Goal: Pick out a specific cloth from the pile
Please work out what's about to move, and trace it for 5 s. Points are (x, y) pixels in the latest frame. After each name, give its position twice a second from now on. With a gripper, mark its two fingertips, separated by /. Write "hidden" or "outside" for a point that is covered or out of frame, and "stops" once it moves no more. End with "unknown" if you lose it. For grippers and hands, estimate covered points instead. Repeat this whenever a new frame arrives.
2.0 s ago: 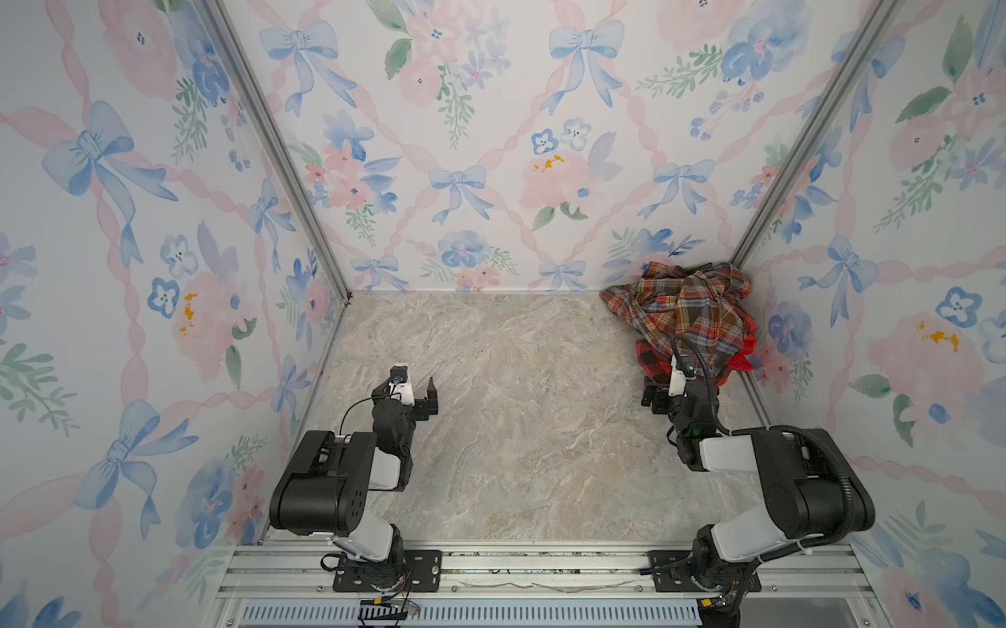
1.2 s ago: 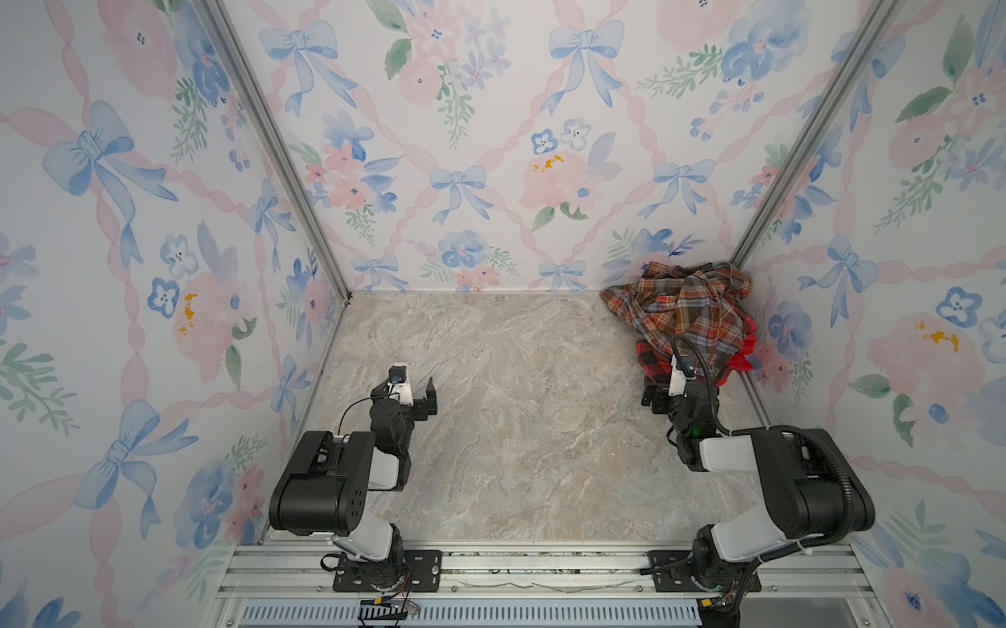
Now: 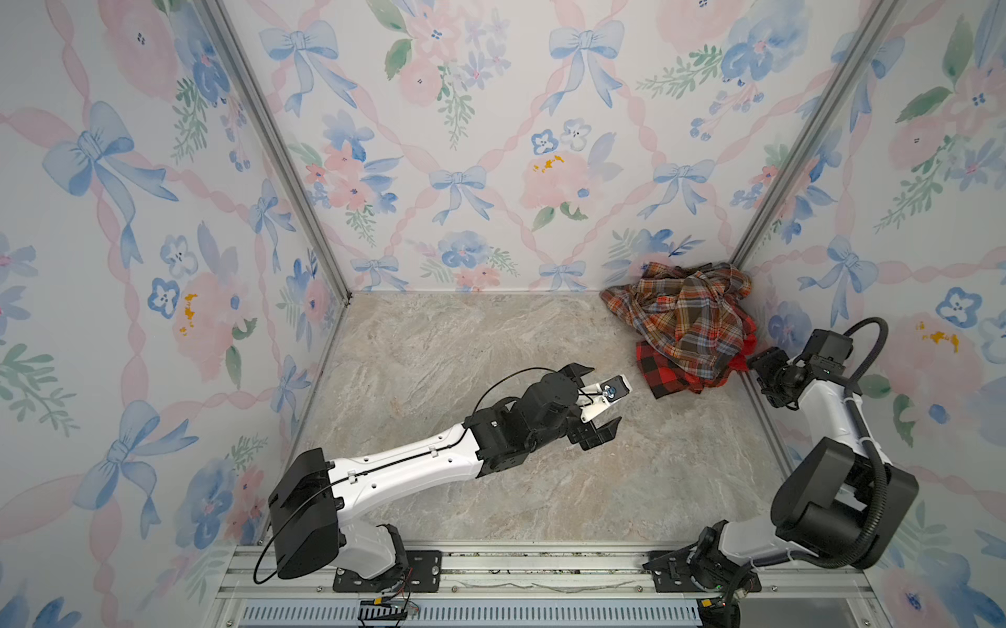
red track pants: (715, 345) (715, 345) (715, 345) (715, 345) (715, 345) (712, 333) (698, 309) (670, 322) (654, 374) (660, 367) (657, 364)
brown plaid shirt: (684, 311) (684, 311) (684, 311) (684, 311) (684, 311) (681, 305) (651, 275) (676, 265) stops
red and black checked shirt: (676, 355) (676, 355) (676, 355) (676, 355) (676, 358) (676, 352) (619, 322) stops
robot's left gripper: (592, 371)/(617, 416) (591, 374)/(616, 420) (586, 374)/(613, 419) (590, 378)/(616, 424) (591, 386)/(617, 433) (574, 388)/(601, 436) (545, 391)/(575, 438) (514, 382)/(551, 420) (546, 408)/(574, 450) (631, 355)/(656, 395) (644, 360)/(661, 382)
robot's right gripper: (748, 359)/(764, 384) (737, 367)/(754, 385) (738, 362)/(754, 379) (728, 358)/(742, 373) (734, 362)/(735, 363) (743, 316)/(745, 317) (785, 192)/(786, 193) (618, 170)/(618, 171) (577, 322)/(605, 331) (722, 398)/(762, 428) (704, 412)/(735, 443)

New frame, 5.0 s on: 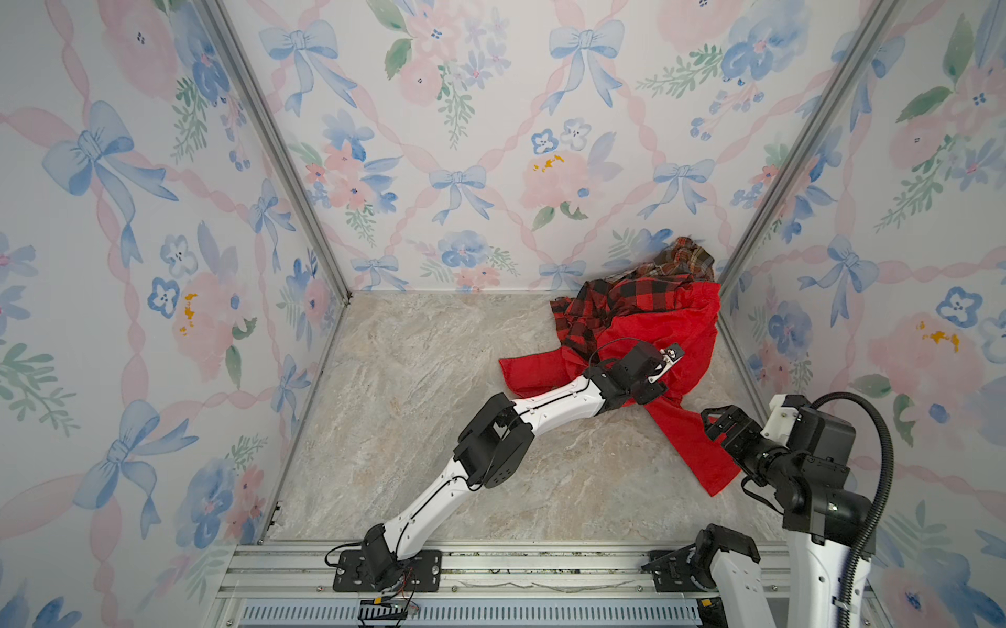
red track pants: (657, 364) (663, 364) (636, 394) (520, 373) (467, 374) (479, 386) (486, 388) (486, 389) (485, 393) (484, 386) (462, 356)
robot's left gripper: (644, 360)/(661, 382) (666, 347)/(667, 348) (625, 234)/(627, 235) (384, 241)/(386, 240) (482, 321)/(484, 322) (514, 352)/(544, 371) (391, 336)/(430, 327) (372, 368)/(396, 343) (400, 365)/(400, 365) (402, 286)/(404, 285) (392, 205)/(395, 205)
robot's right gripper: (704, 412)/(735, 443) (705, 413)/(737, 443) (706, 415)/(738, 445) (703, 416)/(733, 446) (700, 413)/(730, 443) (696, 414)/(726, 443) (640, 411)/(674, 420) (545, 417)/(581, 410) (549, 413)/(586, 408) (579, 410)/(616, 411) (572, 404)/(609, 405)

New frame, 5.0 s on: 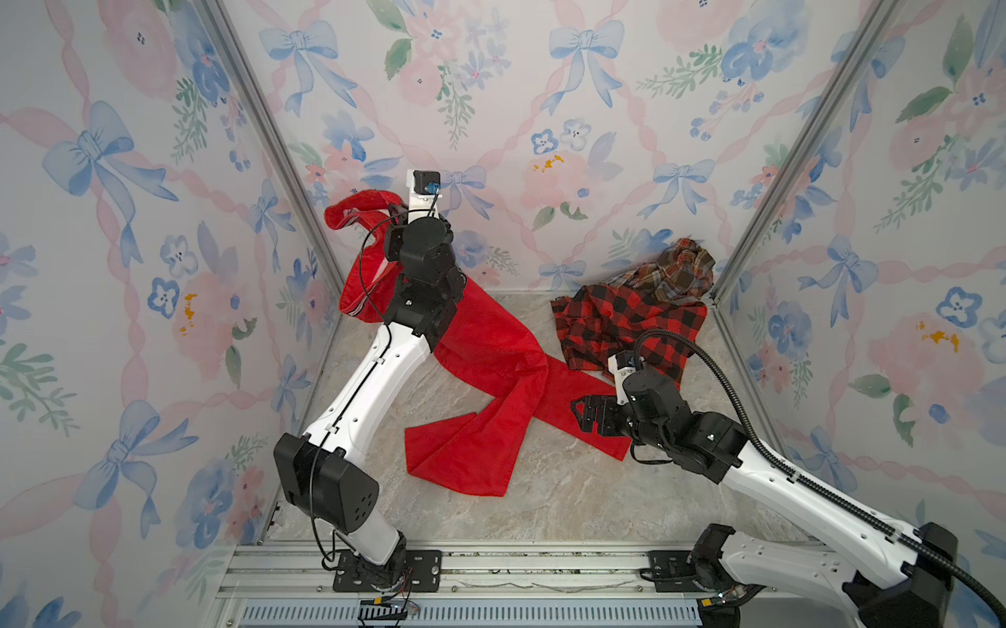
red track pants: (462, 356) (417, 331) (439, 361) (461, 391) (467, 399) (467, 399) (467, 399) (467, 399) (470, 393) (481, 375) (482, 373)
robot's left gripper: (392, 205)/(395, 205) (310, 174)/(313, 173) (443, 223)/(446, 224) (491, 325)/(493, 326) (475, 366)/(479, 366) (444, 345)/(473, 344) (439, 443)/(462, 437) (435, 486)/(453, 480) (472, 443)/(474, 442) (473, 351)/(474, 351) (468, 348)/(469, 348)
robot's right gripper: (572, 404)/(609, 405) (576, 404)/(613, 405) (574, 404)/(611, 405) (582, 409)/(618, 412) (578, 409)/(614, 412) (580, 411)/(615, 414) (578, 419)/(613, 422) stops

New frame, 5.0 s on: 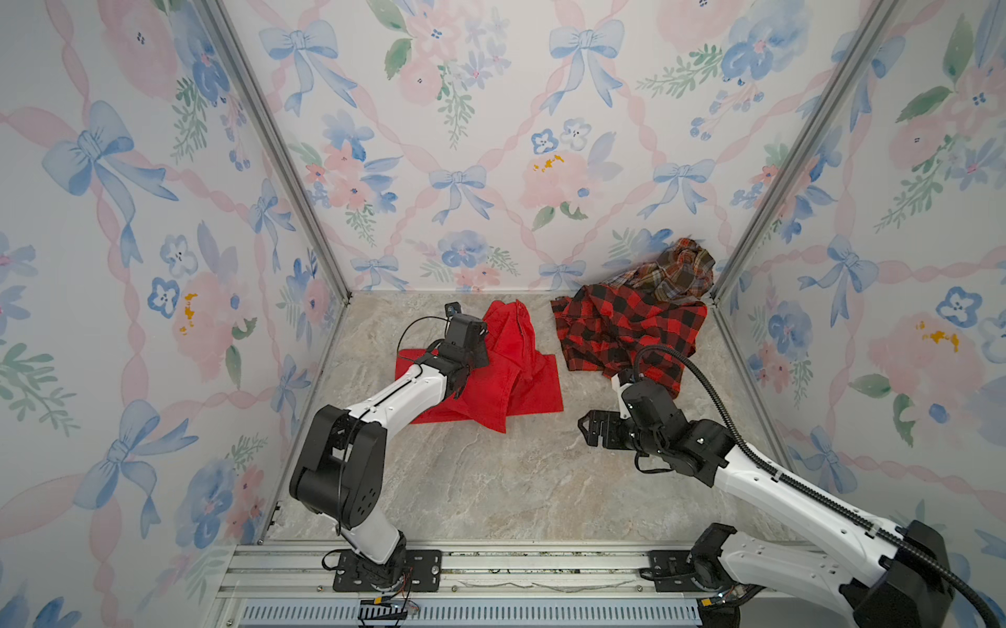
robot's left gripper: (468, 347)/(469, 347) (465, 347)/(469, 346) (455, 344)/(472, 340) (453, 358)/(477, 358) (463, 447)/(497, 454) (477, 463)/(488, 466) (486, 399)/(490, 399) (447, 434)/(488, 439) (479, 424)/(480, 424) (476, 329)/(477, 329) (498, 338)/(499, 338)
robot's right gripper: (579, 424)/(615, 426) (518, 413)/(554, 402) (502, 384)/(540, 375) (558, 409)/(597, 403) (583, 417)/(622, 415) (584, 418)/(623, 416) (591, 418)/(630, 418) (592, 421)/(631, 421) (595, 422)/(634, 422) (596, 423)/(635, 424) (604, 423)/(644, 425)

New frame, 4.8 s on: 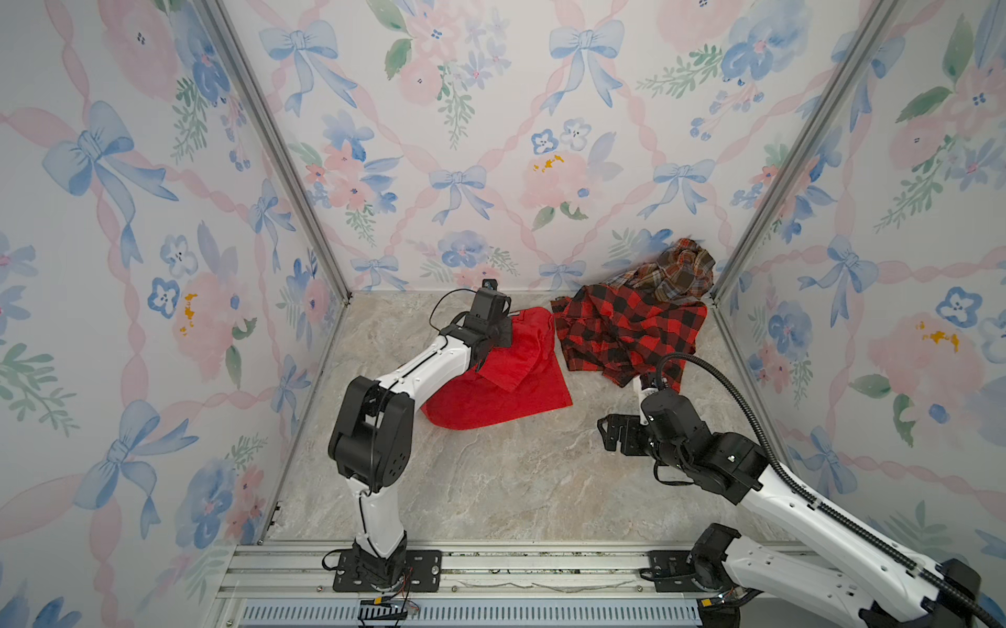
red track pants: (495, 374) (493, 374) (492, 374) (494, 374) (491, 369) (470, 364) (455, 362) (467, 365) (471, 362) (433, 343) (420, 338)
robot's left gripper: (497, 326)/(498, 326) (484, 335)/(505, 337) (416, 361)/(453, 350) (412, 409)/(440, 387) (426, 388)/(427, 387) (348, 372)/(349, 371) (424, 328)/(425, 328) (478, 366)/(478, 366) (474, 363)/(475, 364) (426, 336)/(427, 336) (419, 335)/(443, 336)

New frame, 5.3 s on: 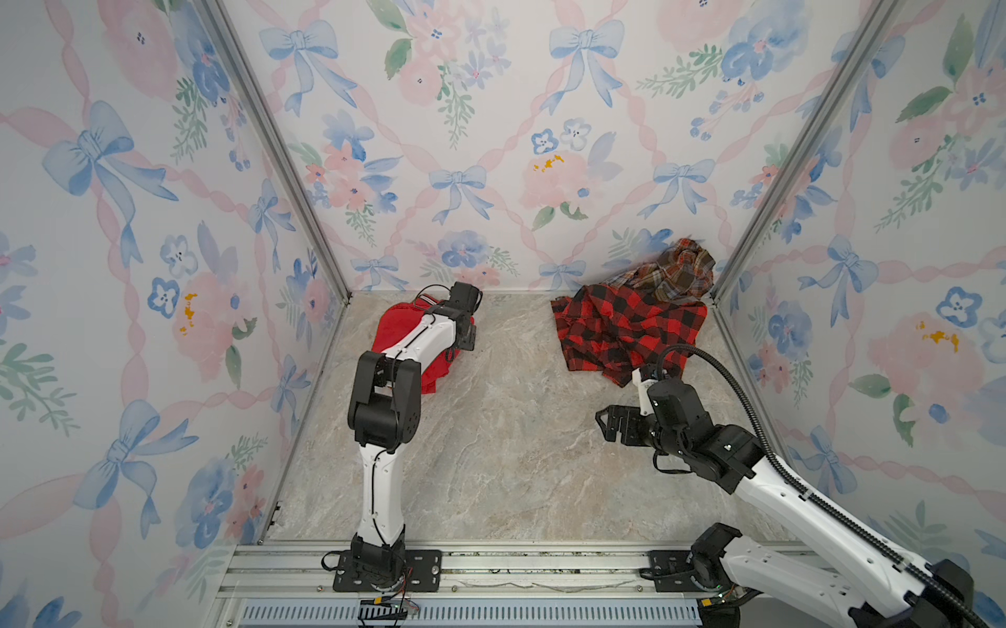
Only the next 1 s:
robot's left gripper: (428, 335)/(461, 340) (431, 338)/(472, 342) (376, 409)/(417, 401)
robot's right gripper: (597, 416)/(634, 418) (625, 400)/(662, 409) (671, 410)/(713, 419)

